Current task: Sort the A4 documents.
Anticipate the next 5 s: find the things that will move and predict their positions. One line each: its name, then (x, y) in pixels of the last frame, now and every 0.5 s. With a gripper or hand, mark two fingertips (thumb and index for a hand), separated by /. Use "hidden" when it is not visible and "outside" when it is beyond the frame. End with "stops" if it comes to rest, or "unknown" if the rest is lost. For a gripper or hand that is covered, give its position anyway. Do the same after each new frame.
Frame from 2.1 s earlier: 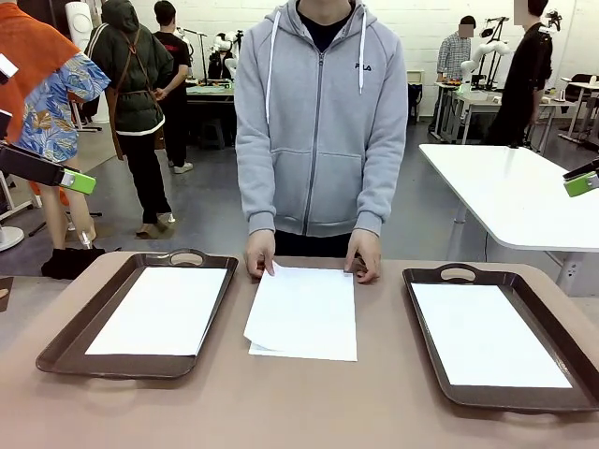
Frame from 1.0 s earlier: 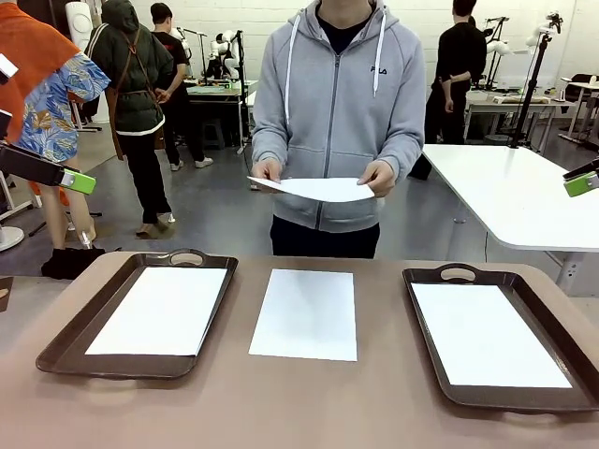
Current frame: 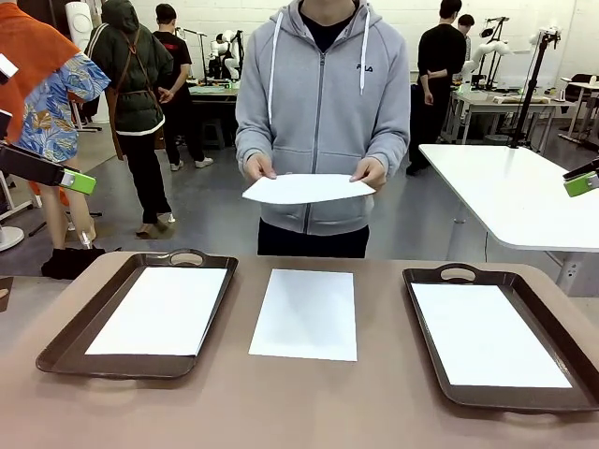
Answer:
hand on the left: (274, 178)/(262, 182) (268, 181)/(256, 186) (267, 181)/(263, 189) (269, 178)/(272, 185) (271, 175)/(282, 181) (268, 179)/(284, 171) (263, 180)/(279, 172) (265, 180)/(281, 172) (267, 180)/(282, 171) stops
hand on the right: (351, 180)/(362, 185) (344, 182)/(355, 189) (352, 174)/(358, 187) (411, 215)/(429, 230) (470, 255)/(501, 272) (469, 255)/(499, 271) (460, 254)/(490, 269) (461, 253)/(491, 268) (462, 252)/(492, 267) stops
robot's right gripper: (565, 184)/(564, 191) (565, 184)/(564, 191) (565, 184)/(564, 191) (565, 184)/(564, 191) (565, 184)/(564, 191) (565, 184)/(564, 191) (565, 184)/(564, 191) (565, 184)/(564, 191) (558, 182)/(557, 188) (503, 183)/(505, 167) (446, 172)/(452, 134)

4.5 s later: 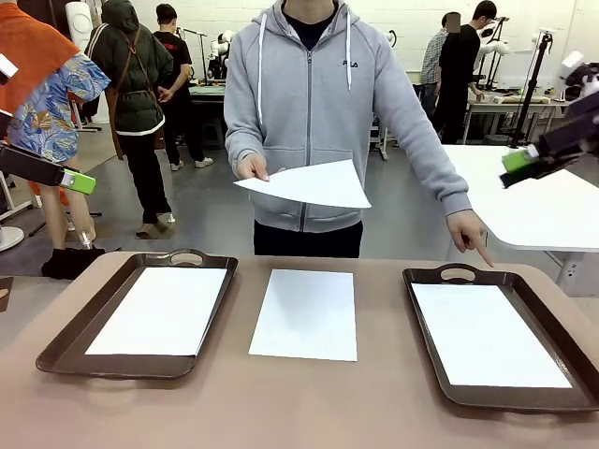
white A4 sheet: (309, 183) (311, 182) (313, 181) (313, 184) (312, 186) (311, 188) (310, 188) (309, 187) (310, 191) (310, 198) (312, 205)
hand on the left: (268, 180)/(284, 171) (269, 179)/(286, 170) (271, 178)/(287, 169) (270, 180)/(286, 170) (269, 180)/(285, 170) (269, 182)/(284, 171) (267, 182)/(282, 171) (267, 181)/(282, 171) (266, 180)/(275, 176) (264, 179)/(263, 184) (263, 179)/(258, 192)
robot's right gripper: (503, 183)/(505, 167) (446, 172)/(452, 134) (404, 195)/(399, 157) (376, 203)/(370, 164) (352, 197)/(348, 156) (342, 198)/(338, 161) (339, 190)/(337, 171) (340, 181)/(340, 180) stops

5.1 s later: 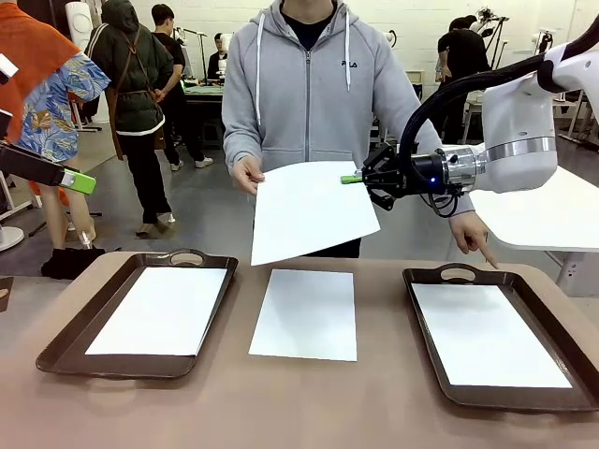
white A4 sheet: (313, 206) (317, 213) (361, 232) (416, 254) (461, 275) (465, 288) (471, 319) (477, 326) stops
hand on the left: (263, 180)/(257, 193) (261, 180)/(257, 194) (258, 202)/(252, 214) (253, 230)/(247, 237) (250, 252)/(243, 256) stops
hand on the right: (465, 253)/(497, 268) (467, 253)/(499, 268) (468, 252)/(500, 268) (469, 251)/(501, 268) (470, 250)/(502, 267) (471, 246)/(504, 263) (473, 245)/(505, 260) (475, 249)/(510, 264) (476, 248)/(510, 262) (476, 245)/(509, 259) (476, 244)/(508, 257)
robot's right gripper: (344, 181)/(344, 181) (344, 181)/(344, 180) (384, 168)/(384, 168) (446, 212)/(446, 212) (465, 242)/(465, 241) (468, 250)/(468, 250) (480, 276)/(480, 276) (494, 293)/(494, 292) (495, 300)/(495, 300) stops

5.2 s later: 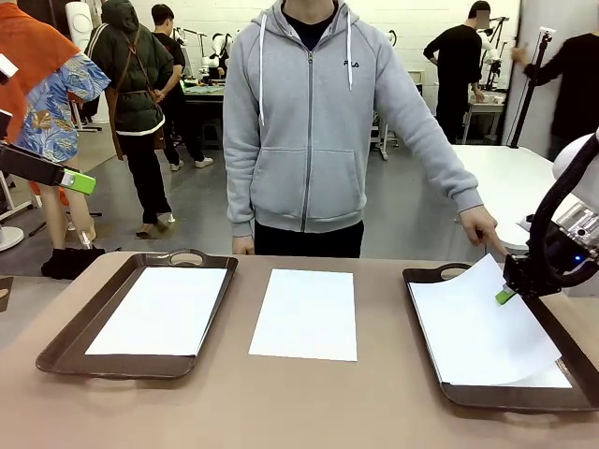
hand on the right: (476, 244)/(508, 256) (476, 244)/(508, 256) (477, 244)/(509, 255) (477, 243)/(510, 254) (477, 243)/(510, 253) (469, 238)/(496, 239) (394, 244)/(402, 249) (366, 248)/(369, 255) (361, 249)/(365, 255) stops
robot's right gripper: (498, 300)/(498, 300) (498, 297)/(498, 297) (505, 303)/(504, 303) (504, 300)/(502, 299) (513, 304)/(494, 295) (530, 302)/(498, 287) (540, 300)/(506, 285) (540, 300)/(505, 285) (540, 300)/(505, 285) (540, 300)/(505, 285) (538, 249)/(506, 238)

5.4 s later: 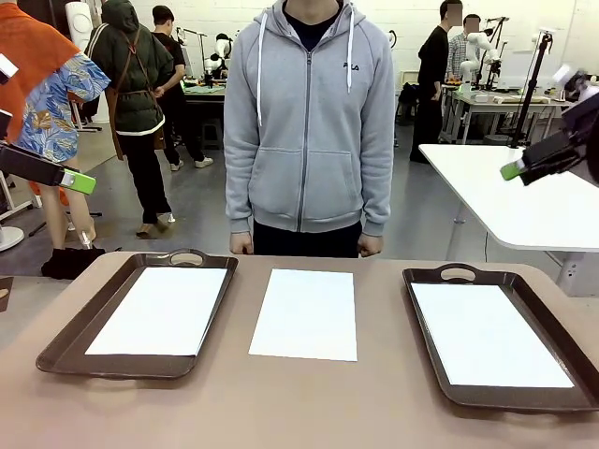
white A4 sheet: (307, 313) (307, 313) (307, 313) (307, 313) (307, 313) (307, 313) (307, 313) (307, 313) (304, 312) (301, 302) (308, 251)
hand on the left: (250, 252)/(242, 254) (249, 252)/(241, 255) (248, 252)/(241, 255) (248, 253)/(241, 255) (248, 253)/(241, 255) (248, 253)/(241, 255) (253, 250)/(244, 254) (268, 237)/(253, 249) (274, 264)/(257, 269) (277, 266)/(262, 269) (282, 219)/(269, 226)
hand on the right: (358, 249)/(362, 255) (358, 249)/(362, 256) (358, 250)/(362, 257) (359, 251)/(363, 257) (360, 252)/(364, 257) (361, 252)/(364, 257) (361, 251)/(365, 257) (360, 247)/(364, 254) (357, 246)/(362, 253) (360, 241)/(362, 253) (364, 216)/(366, 232)
robot's right gripper: (520, 180)/(504, 174) (512, 157)/(521, 160) (505, 168)/(517, 174) (516, 171)/(529, 177) (525, 171)/(530, 176) (538, 174)/(536, 176) stops

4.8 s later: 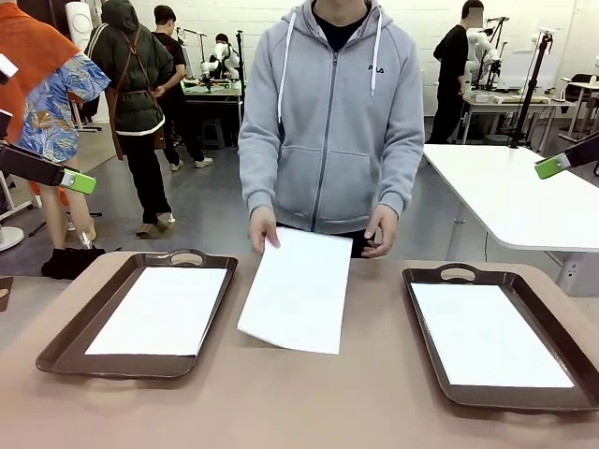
white A4 sheet: (299, 290) (321, 193) (326, 187) (326, 182) (321, 179) (321, 175) (331, 169) (334, 171) (333, 170) (326, 167) (319, 165)
hand on the left: (278, 246)/(264, 253) (289, 180)/(277, 185) (289, 178)/(279, 186) (285, 176)/(279, 187) (278, 175)/(273, 187) (245, 195)/(235, 208) (173, 247)/(150, 261) (175, 245)/(152, 261) (176, 243)/(151, 261) (174, 240)/(149, 260) (172, 239)/(148, 259)
hand on the right: (367, 236)/(364, 254) (358, 186)/(369, 200) (357, 184)/(367, 195) (357, 181)/(363, 190) (358, 178)/(354, 187) (362, 175)/(352, 184) (372, 172)/(358, 181) (374, 174)/(362, 182) (374, 175)/(362, 182) (368, 173)/(356, 180) (361, 172)/(349, 179)

